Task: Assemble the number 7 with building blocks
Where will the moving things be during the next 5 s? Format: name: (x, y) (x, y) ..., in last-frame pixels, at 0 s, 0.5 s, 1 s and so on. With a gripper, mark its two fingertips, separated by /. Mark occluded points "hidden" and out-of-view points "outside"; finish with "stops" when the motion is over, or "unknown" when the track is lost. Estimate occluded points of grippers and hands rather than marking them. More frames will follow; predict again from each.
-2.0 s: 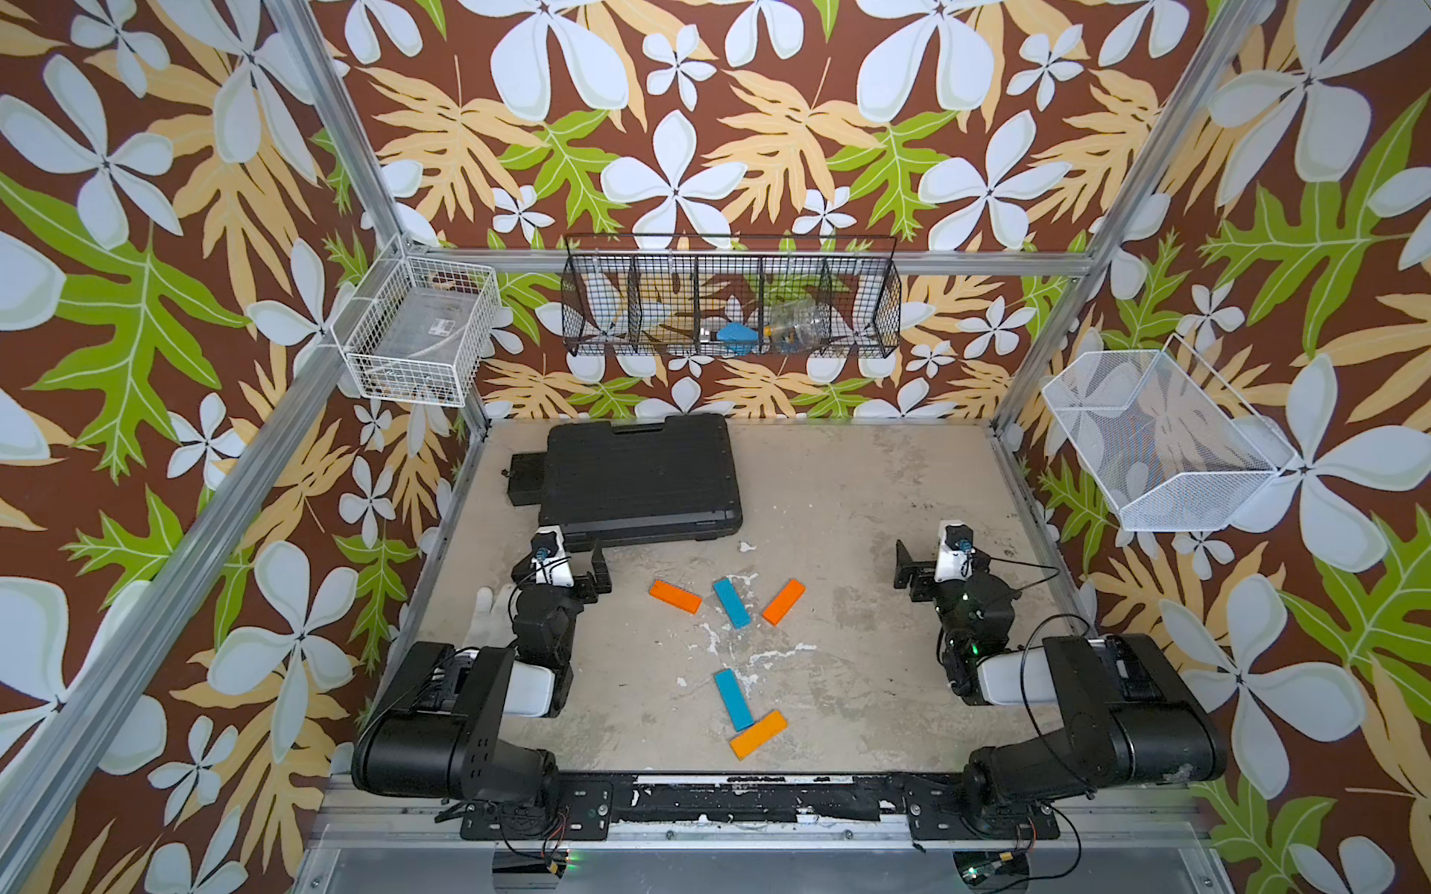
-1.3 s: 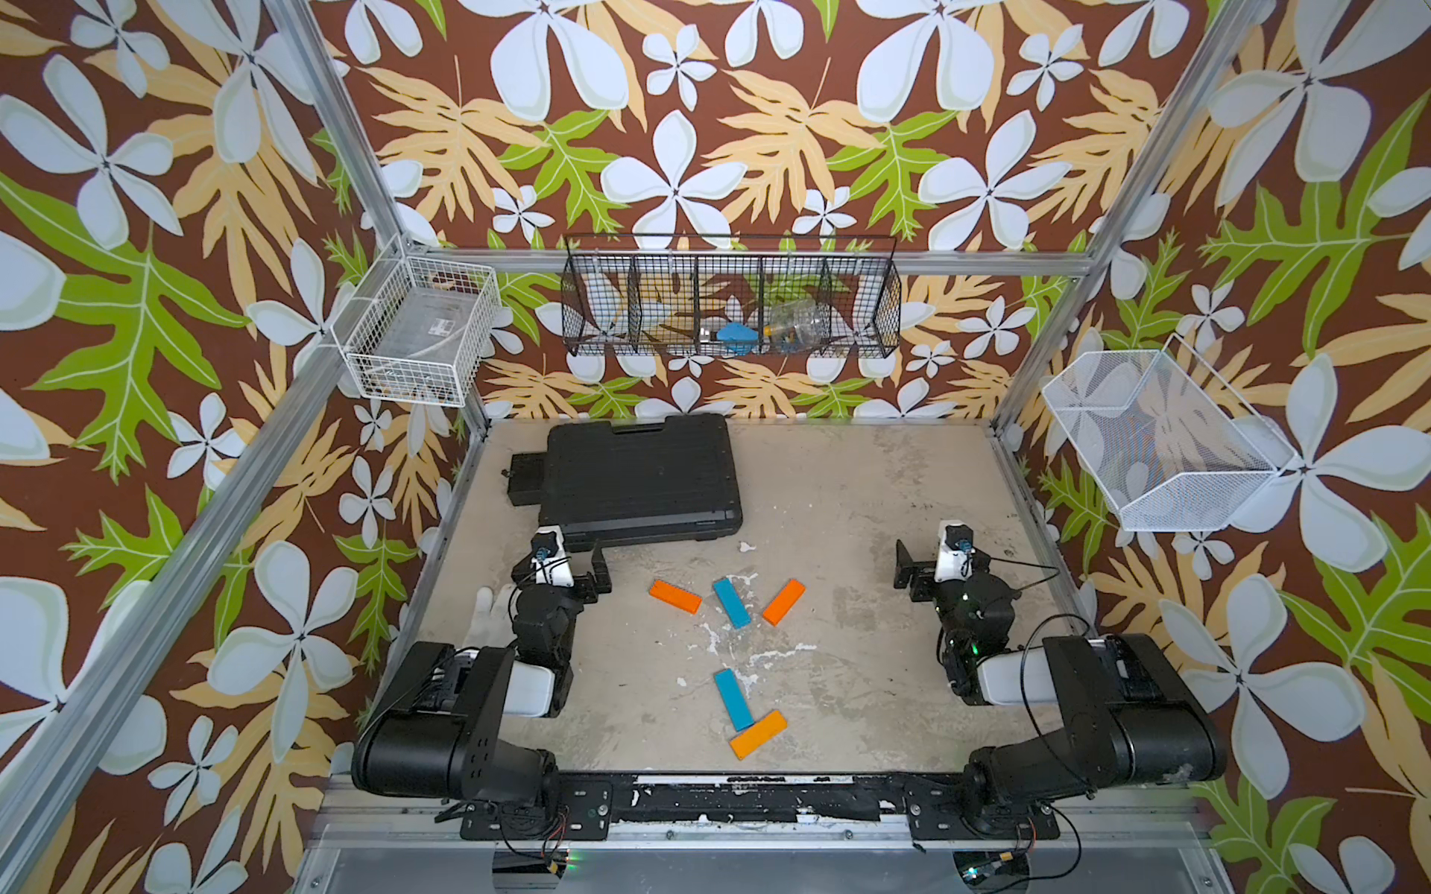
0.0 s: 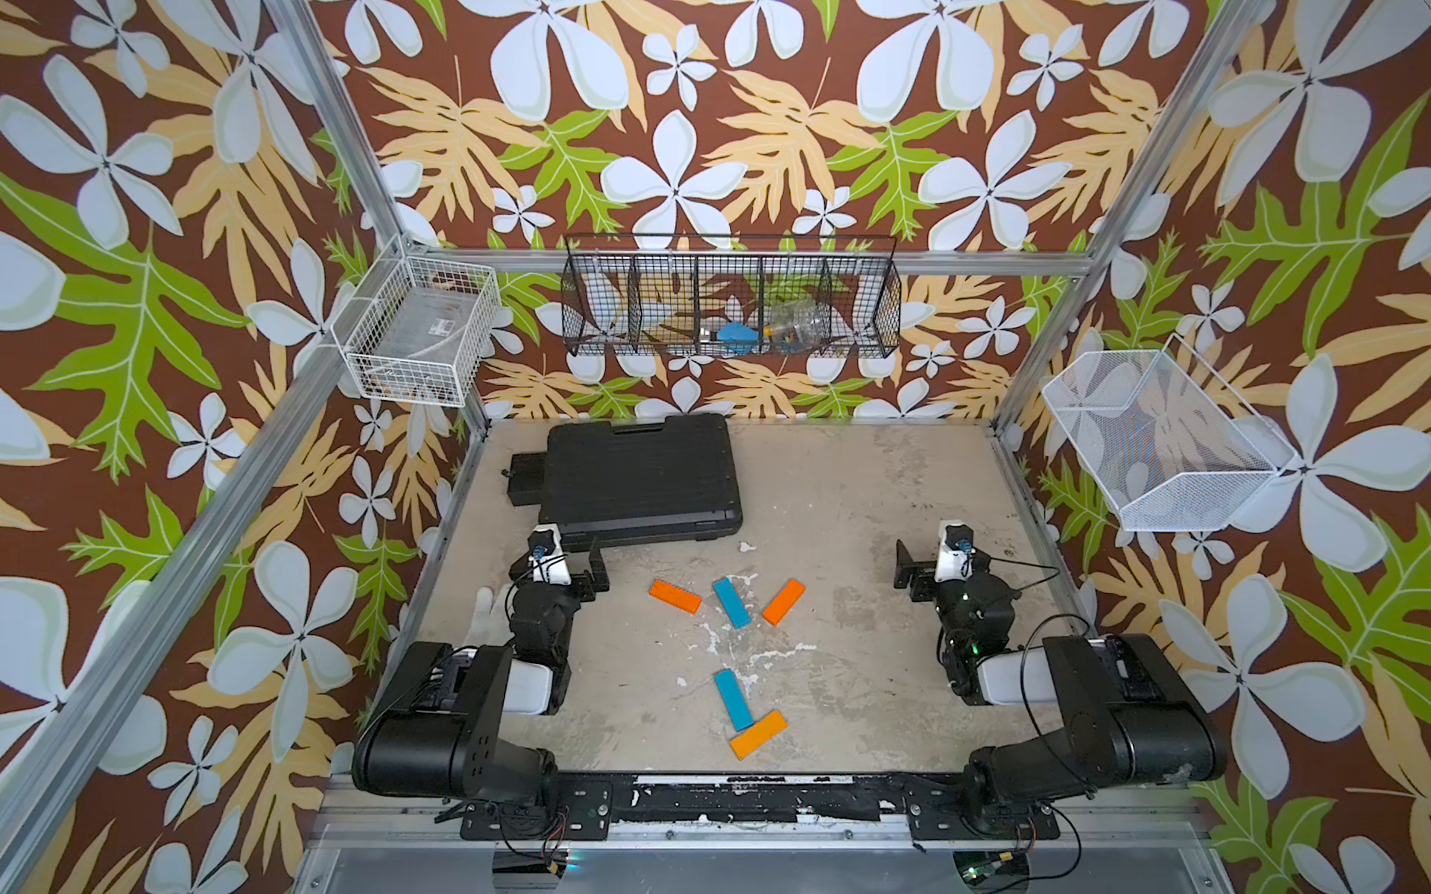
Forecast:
robot's left gripper: (541, 545)/(596, 541) (583, 506)/(604, 502) (651, 538)/(671, 535) (662, 555)/(687, 561) (656, 581)/(682, 587) (649, 583)/(674, 589) (650, 582)/(677, 588) (624, 576)/(650, 575) (631, 580)/(652, 579) (644, 576)/(655, 575) (666, 580)/(675, 580)
robot's right gripper: (899, 542)/(955, 539) (899, 542)/(955, 539) (899, 542)/(955, 539) (899, 542)/(955, 539) (899, 543)/(955, 540) (895, 504)/(954, 508) (737, 565)/(751, 555) (682, 619)/(690, 611) (680, 627)/(687, 622) (687, 613)/(697, 608) (701, 591)/(711, 586)

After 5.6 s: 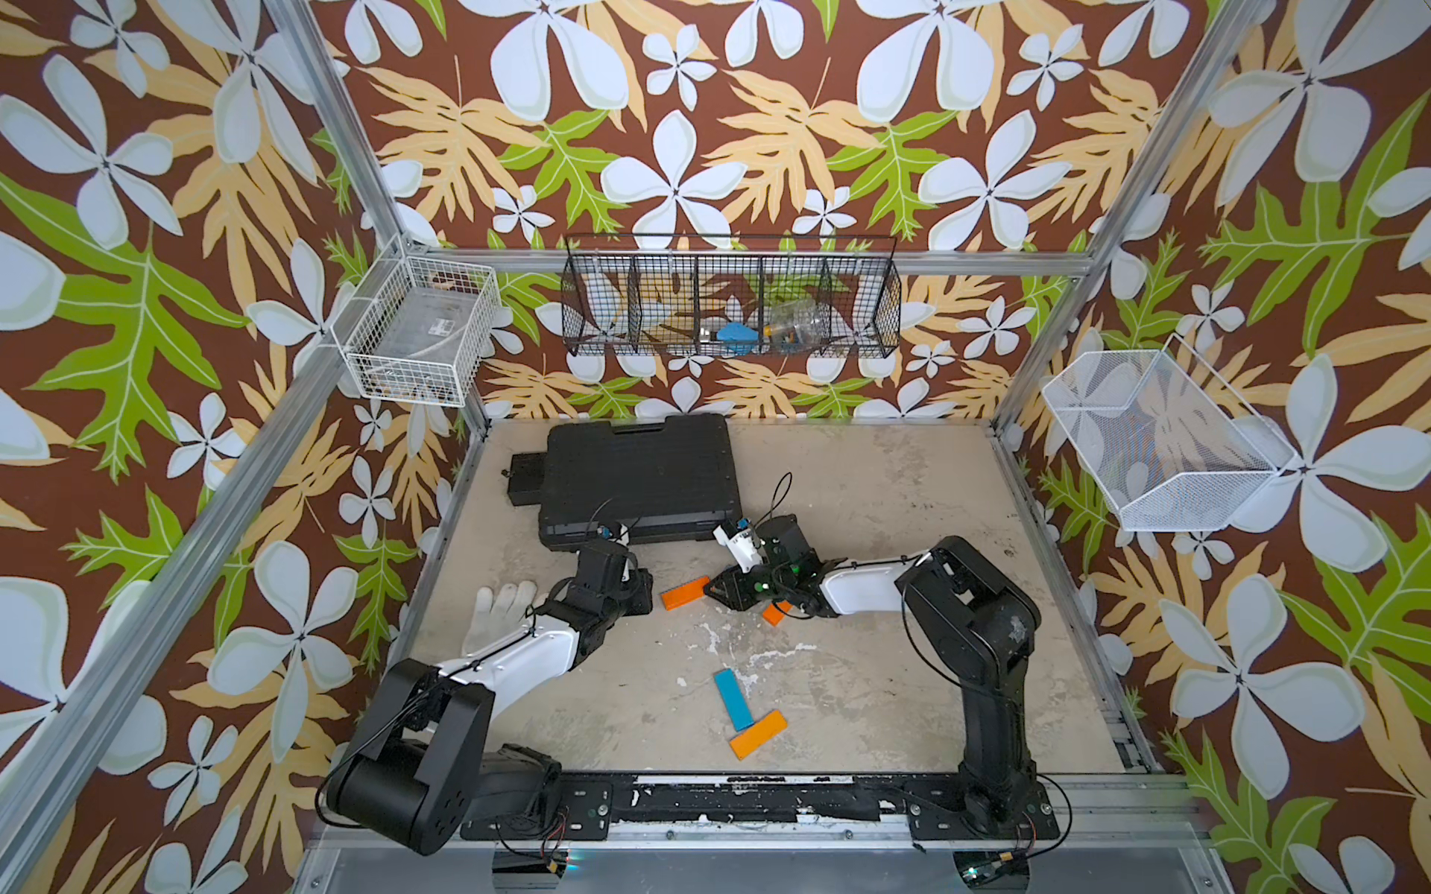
robot's left gripper: (630, 582)/(653, 580) (652, 611)/(666, 608) (663, 600)/(672, 598) (666, 590)/(671, 589) (666, 589)/(673, 588) (651, 561)/(672, 557) (639, 563)/(659, 560) stops
robot's right gripper: (704, 590)/(714, 584) (707, 588)/(717, 582) (703, 592)/(710, 589) (706, 590)/(712, 588) (707, 593)/(714, 590) (711, 582)/(723, 575) (735, 573)/(753, 557) (732, 571)/(748, 553) (742, 595)/(755, 577) (750, 596)/(758, 584) (751, 606)/(757, 592)

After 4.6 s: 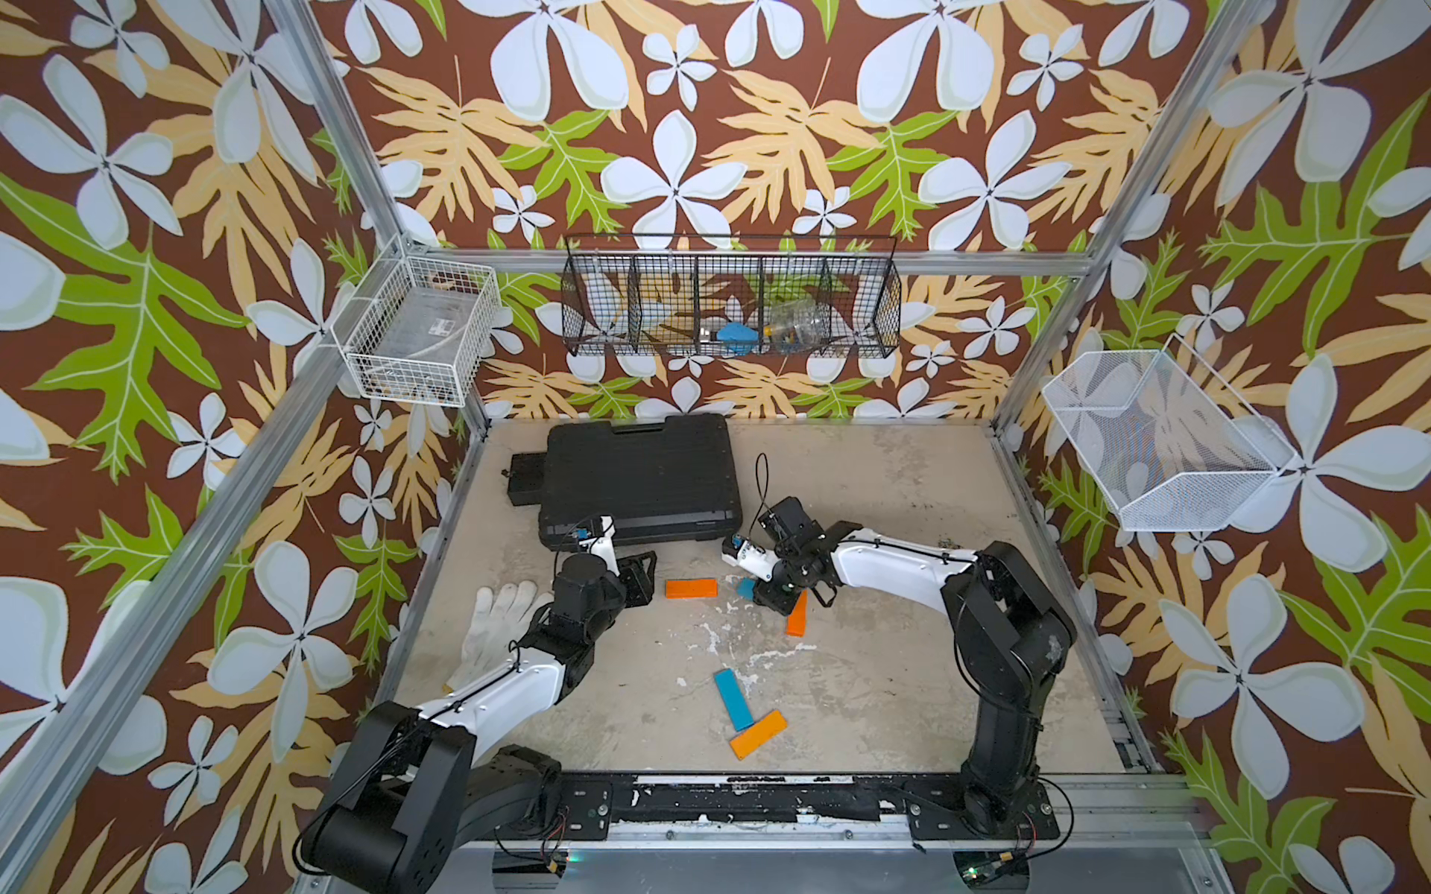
robot's right gripper: (755, 601)/(762, 588) (751, 606)/(757, 591) (739, 606)/(743, 591) (736, 606)/(738, 590) (744, 591)/(747, 575) (734, 595)/(736, 579) (732, 598)/(734, 582) (734, 604)/(737, 587) (730, 607)/(733, 589) (727, 609)/(729, 591) (752, 634)/(760, 580)

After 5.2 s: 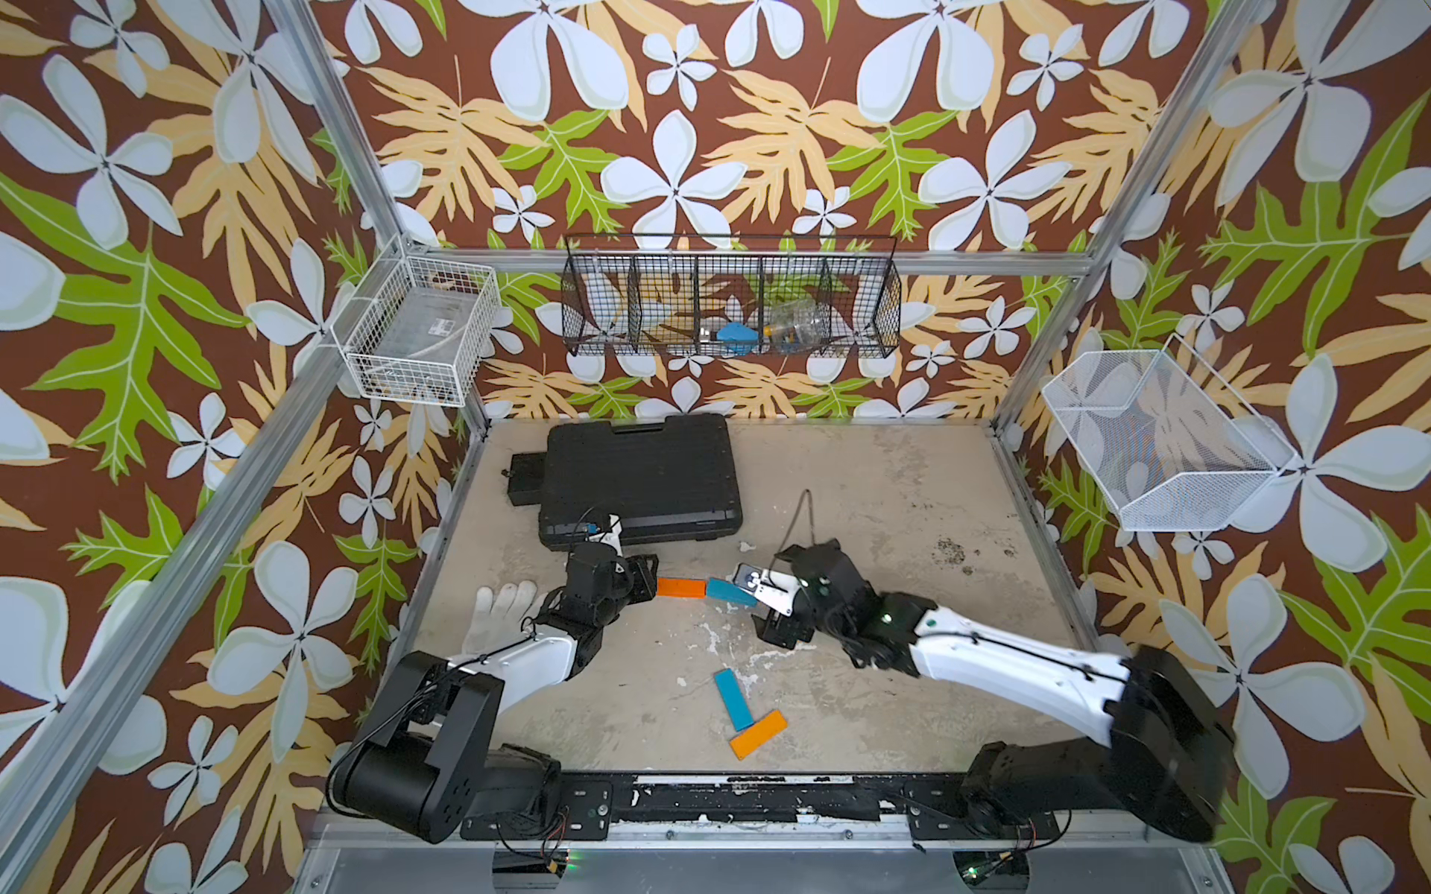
robot's right gripper: (756, 613)/(778, 557) (775, 587)/(799, 572) (775, 604)/(804, 598) (792, 610)/(806, 609) (763, 633)/(777, 632) (750, 643)/(766, 645) (743, 634)/(758, 636) (734, 629)/(751, 632) stops

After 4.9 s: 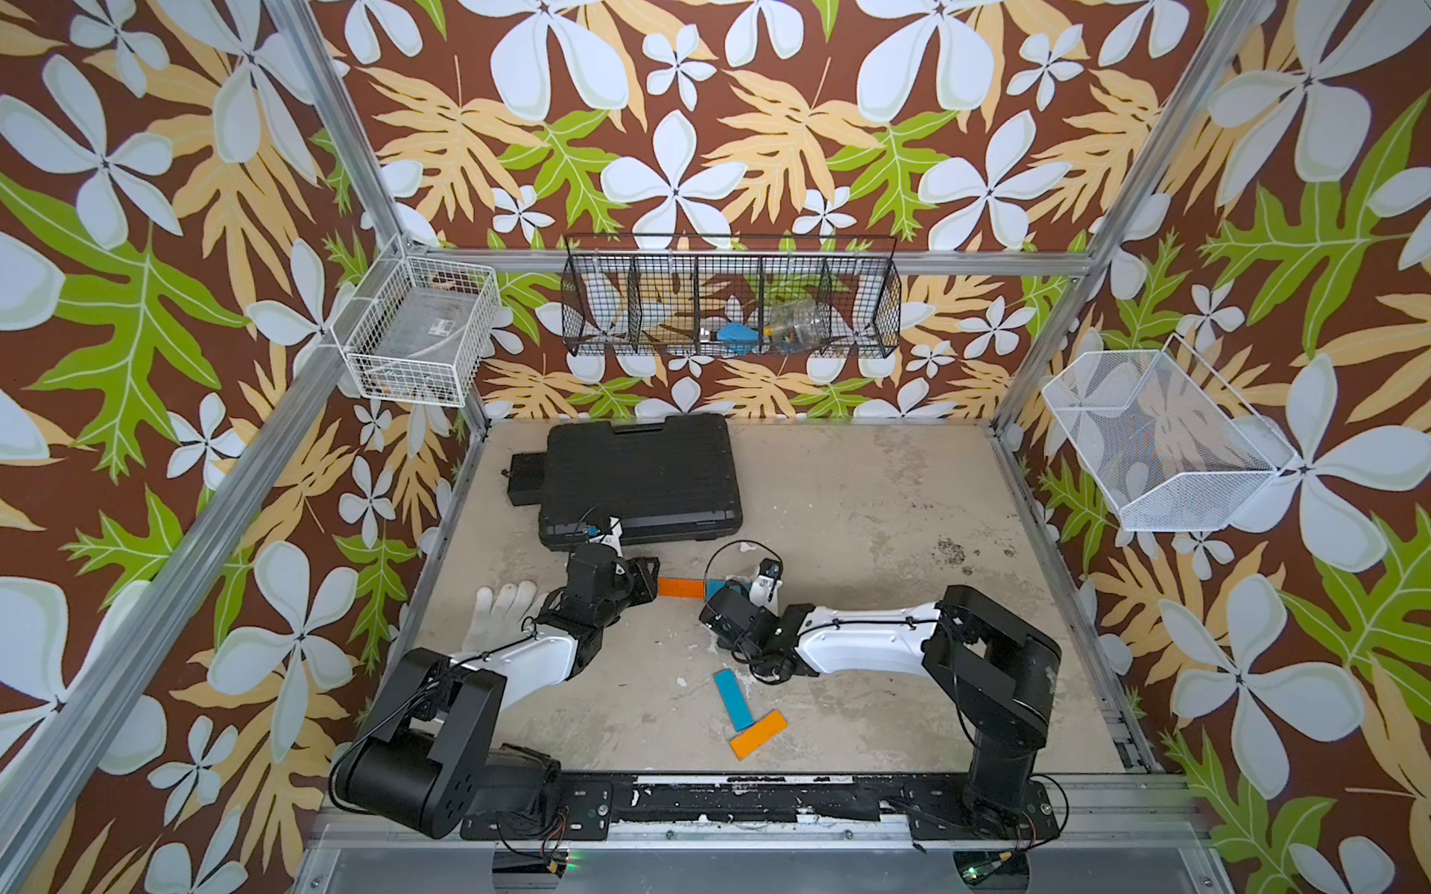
robot's right gripper: (733, 622)/(753, 628) (738, 624)/(754, 629) (735, 625)/(760, 632) (732, 663)/(758, 663) (722, 677)/(745, 676) (722, 697)/(742, 696) (731, 696)/(749, 698) (736, 687)/(754, 691) (736, 680)/(754, 684) stops

